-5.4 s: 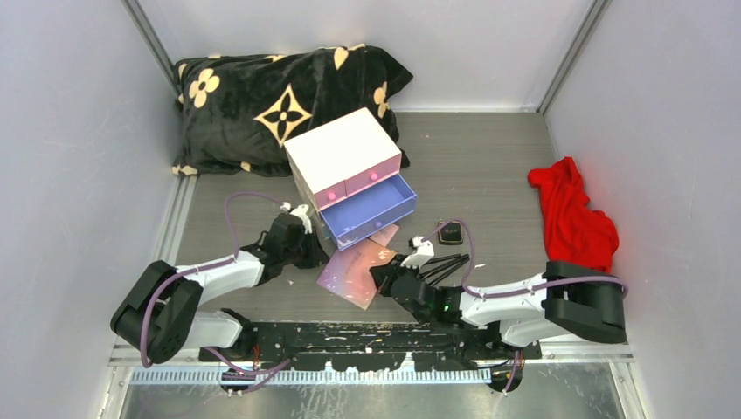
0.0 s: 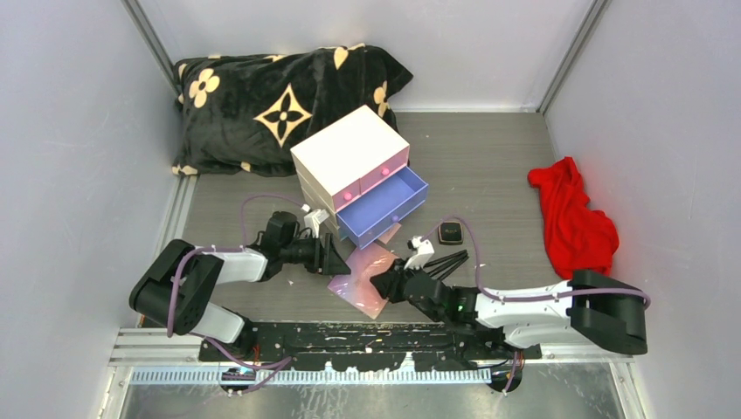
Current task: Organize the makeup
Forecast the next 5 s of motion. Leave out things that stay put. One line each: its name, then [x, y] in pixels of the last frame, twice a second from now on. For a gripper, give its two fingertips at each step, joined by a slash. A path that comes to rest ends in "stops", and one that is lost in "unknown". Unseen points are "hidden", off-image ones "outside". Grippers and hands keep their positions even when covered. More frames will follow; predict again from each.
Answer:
robot's right gripper: [371, 277]/[376, 277] [385, 289]/[404, 290] [373, 277]/[397, 281] [386, 271]/[395, 271] [393, 265]/[393, 265] [375, 272]/[376, 272] [371, 282]/[391, 277] [374, 286]/[402, 284] [366, 274]/[395, 273] [388, 269]/[389, 269] [385, 276]/[385, 276]

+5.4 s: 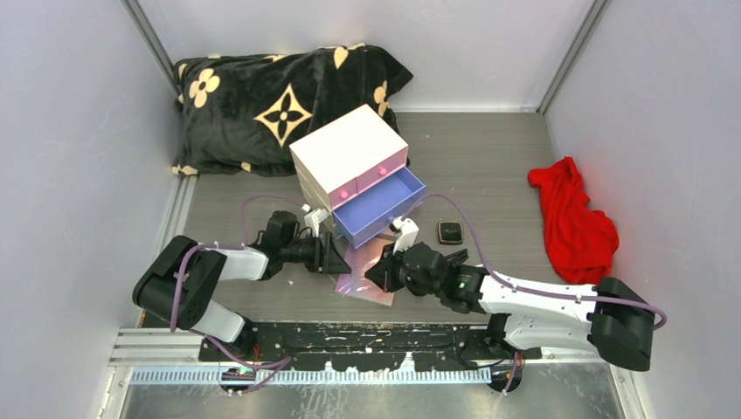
robot's right gripper: [366, 274]/[367, 274] [381, 300]/[390, 297] [386, 302]/[397, 300] [381, 302]/[392, 300] [384, 300]/[386, 300] [384, 294]/[384, 294] [380, 283]/[384, 283] [387, 294]/[400, 294] [373, 290]/[385, 291] [377, 279]/[390, 279] [376, 266]/[390, 265]

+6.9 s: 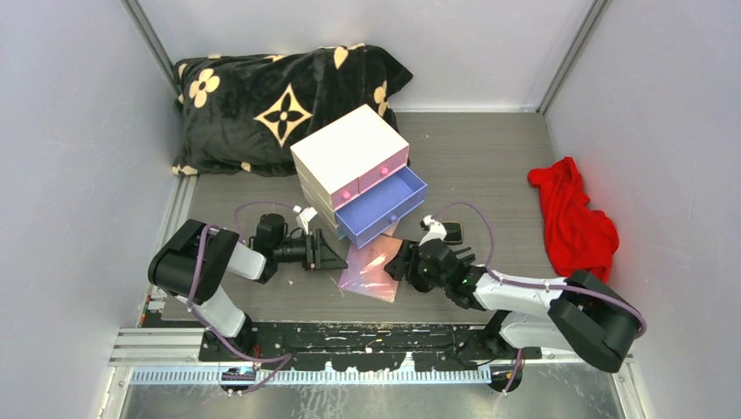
robot's right gripper: [385, 268]/[402, 269] [383, 272]/[396, 271] [389, 277]/[394, 277] [364, 252]/[364, 252] [380, 275]/[392, 272] [391, 287]/[406, 285] [388, 288]/[407, 286] [380, 282]/[399, 281] [371, 279]/[393, 275] [364, 281]/[384, 275] [348, 269]/[367, 261]

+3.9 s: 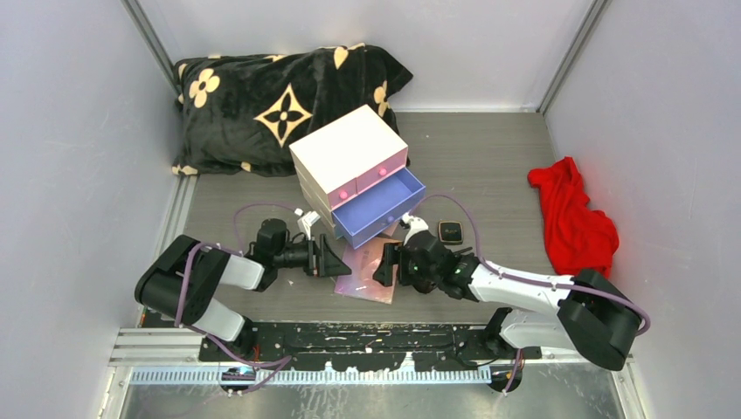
robot's left gripper: [341, 269]/[351, 270] [338, 264]/[350, 266] [335, 254]/[348, 257] [341, 268]/[351, 271] stops
robot's right gripper: [373, 277]/[394, 273] [367, 283]/[387, 277] [353, 272]/[373, 265] [327, 254]/[345, 246] [354, 265]/[372, 258] [387, 297]/[405, 292] [395, 305]/[415, 302] [379, 300]/[397, 298] [386, 292]/[386, 292] [381, 264]/[381, 264] [375, 298]/[388, 295]

